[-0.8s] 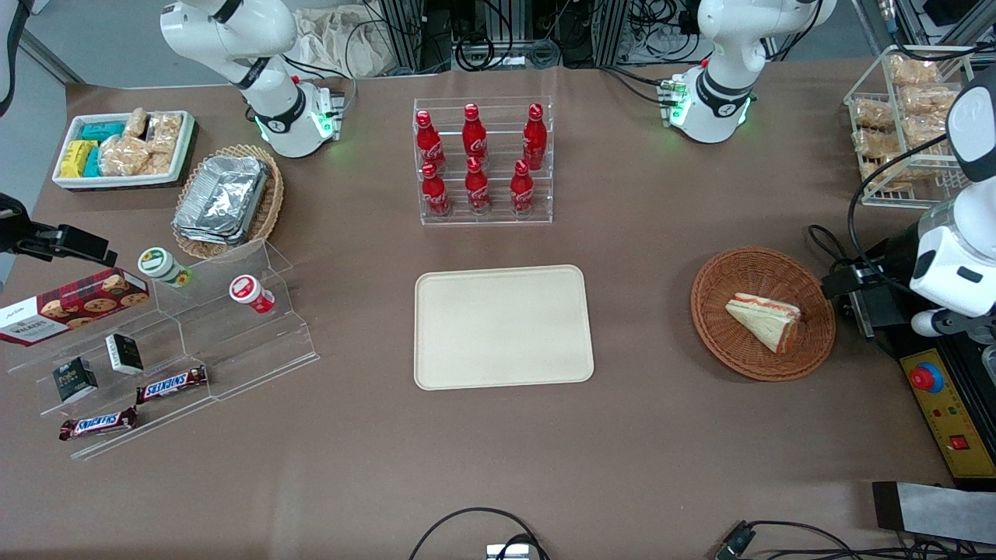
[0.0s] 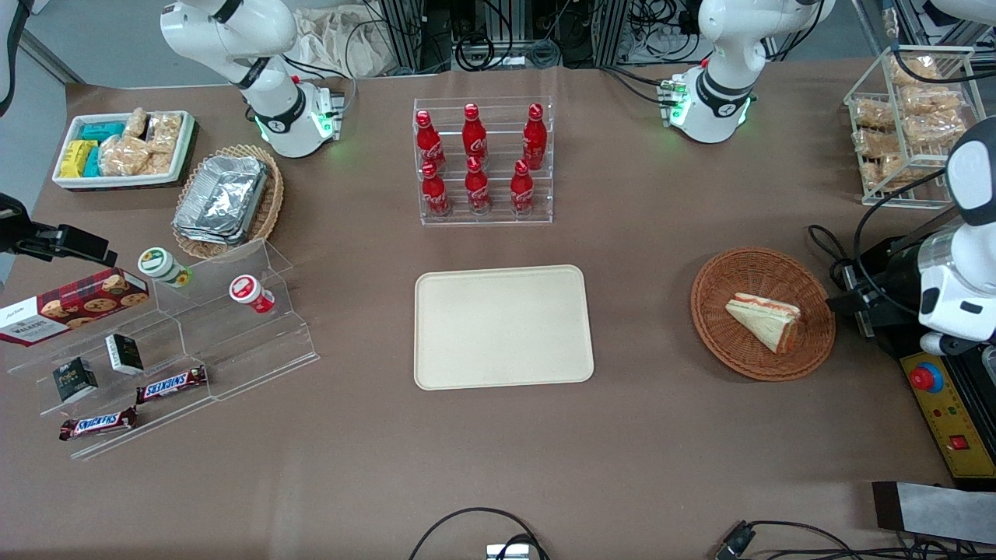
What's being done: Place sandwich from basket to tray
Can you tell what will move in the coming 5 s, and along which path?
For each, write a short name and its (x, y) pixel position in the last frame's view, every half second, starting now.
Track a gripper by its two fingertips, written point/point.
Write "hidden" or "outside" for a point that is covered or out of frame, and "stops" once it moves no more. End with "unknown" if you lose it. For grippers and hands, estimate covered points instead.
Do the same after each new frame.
wrapped triangular sandwich: (764, 320) (764, 320) (764, 320) (764, 320) (776, 311) (788, 300) (771, 296) (709, 300) (646, 305) (598, 312) (577, 325)
gripper: (830, 306)/(875, 282) (784, 325)/(815, 296) (777, 323)/(806, 295) (780, 334)/(808, 306) (770, 338)/(797, 312) (780, 331)/(789, 323) (848, 299)/(858, 292) (802, 285)/(812, 283) (644, 307)/(653, 307) (581, 335)/(589, 336) (563, 342)/(571, 343)

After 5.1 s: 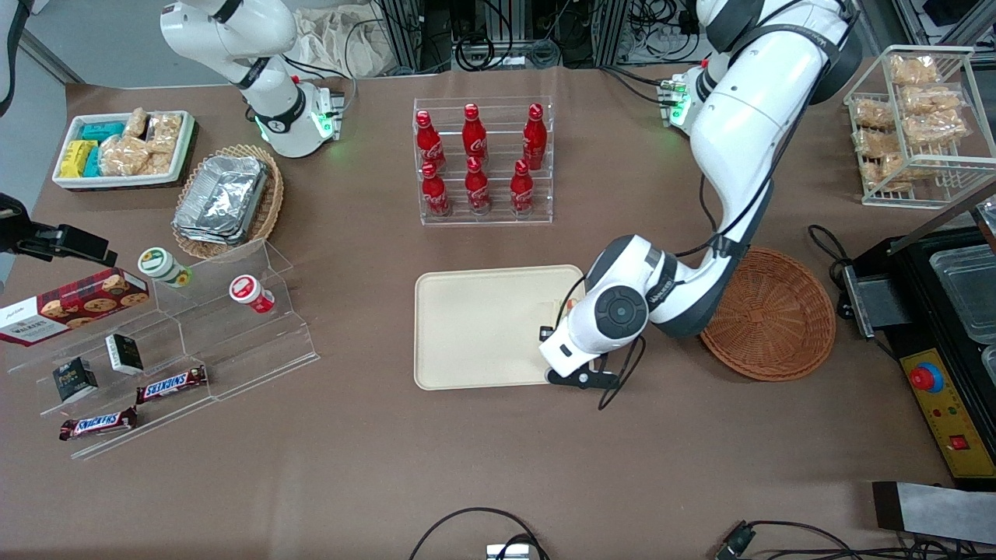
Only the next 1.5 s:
gripper: (561, 342)/(568, 343) (557, 342)/(569, 342) (553, 335)/(595, 332) (630, 313)/(678, 304)

